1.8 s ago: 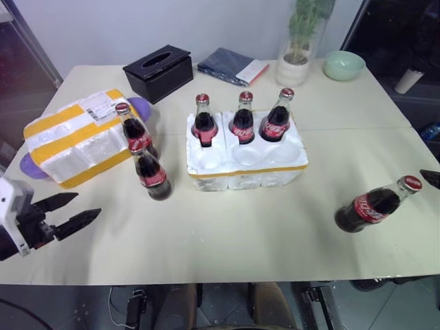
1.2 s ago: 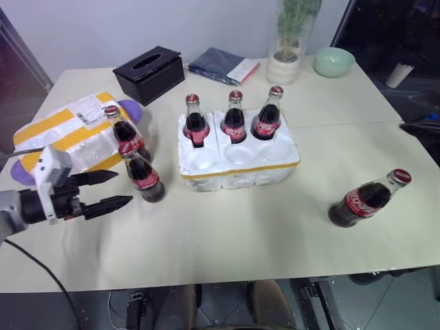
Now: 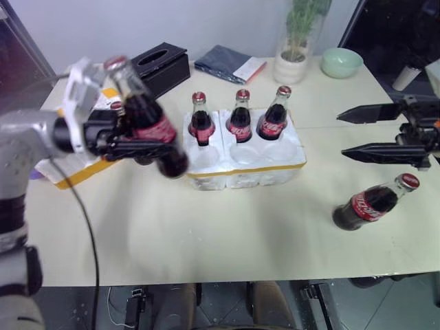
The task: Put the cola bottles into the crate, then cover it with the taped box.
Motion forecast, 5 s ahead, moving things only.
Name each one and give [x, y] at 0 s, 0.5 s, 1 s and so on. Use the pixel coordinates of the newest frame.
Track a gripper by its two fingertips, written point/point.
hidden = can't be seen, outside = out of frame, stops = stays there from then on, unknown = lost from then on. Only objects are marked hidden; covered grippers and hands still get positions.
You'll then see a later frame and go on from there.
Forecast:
glass cola bottle: [148, 120] [192, 122] [218, 134] [245, 145] [247, 144] stops
glass cola bottle: [133, 135] [133, 135] [133, 135] [133, 135] [137, 134] [137, 134] [133, 116] [171, 115] [203, 136] [208, 146] [208, 146]
left gripper: [159, 124]/[176, 148] [177, 122]/[194, 151] [172, 128]/[187, 157] [166, 133]/[181, 162] [137, 132]/[156, 148] [133, 128]/[154, 140] [140, 114]/[159, 127] [181, 116]/[195, 131] [210, 134]/[221, 151] [215, 137]/[220, 161] [217, 131]/[214, 166]
right gripper: [336, 118]/[341, 153] [335, 115]/[336, 148] [334, 113]/[332, 145] [333, 110]/[328, 142] [327, 108]/[325, 140] [326, 106]/[323, 138] [327, 106]/[323, 138] [329, 108]/[322, 138] [331, 111]/[322, 140] [373, 127]/[363, 149] [439, 151]/[429, 162]

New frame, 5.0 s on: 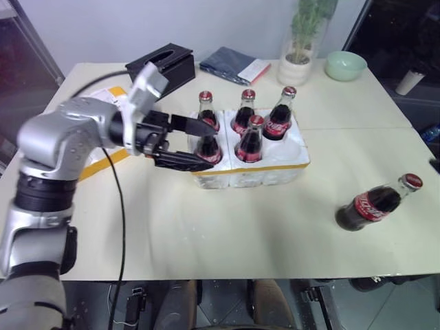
glass cola bottle: [373, 204] [373, 204] [373, 204] [376, 188] [386, 166] [367, 123] [309, 134] [285, 140] stops
left gripper: [217, 131]/[214, 166] [226, 139]/[220, 173] [228, 145]/[221, 181] [226, 142]/[220, 180] [224, 138]/[220, 175] [215, 131]/[217, 167] [206, 129]/[213, 165] [139, 124]/[160, 156] [48, 135]/[75, 159] [18, 151]/[36, 171] [32, 141]/[47, 162]
right gripper: [439, 151]/[429, 162] [419, 190]/[401, 197] [393, 208]/[364, 212] [387, 190]/[357, 195] [389, 158]/[360, 166] [368, 110]/[343, 122] [307, 127]/[283, 141] [326, 108]/[307, 130] [368, 92]/[357, 121] [373, 102]/[367, 134] [384, 101]/[377, 134]

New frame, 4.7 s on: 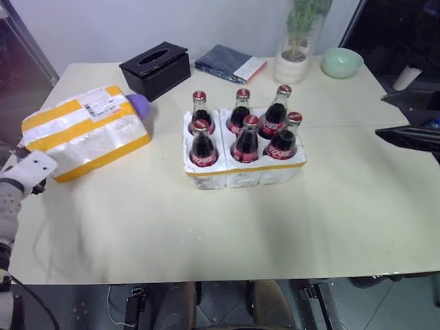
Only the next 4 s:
white foam box with yellow tape: [85, 133] [90, 127] [85, 120] [133, 77] [227, 80] [241, 82] [239, 86] [247, 111] [251, 121]
left gripper: [29, 143]/[45, 167] [34, 140]/[48, 159] [30, 138]/[43, 151] [58, 91]/[68, 106] [138, 80]/[145, 98] [155, 82]/[160, 99] [153, 92]/[158, 112] [139, 129]/[144, 162] [129, 146]/[140, 186]
right gripper: [380, 98]/[375, 131] [386, 103]/[378, 135] [391, 108]/[381, 138] [383, 117]/[370, 145] [363, 115]/[348, 141] [358, 112]/[343, 136] [357, 127]/[344, 151] [360, 128]/[348, 154] [362, 126]/[350, 153]

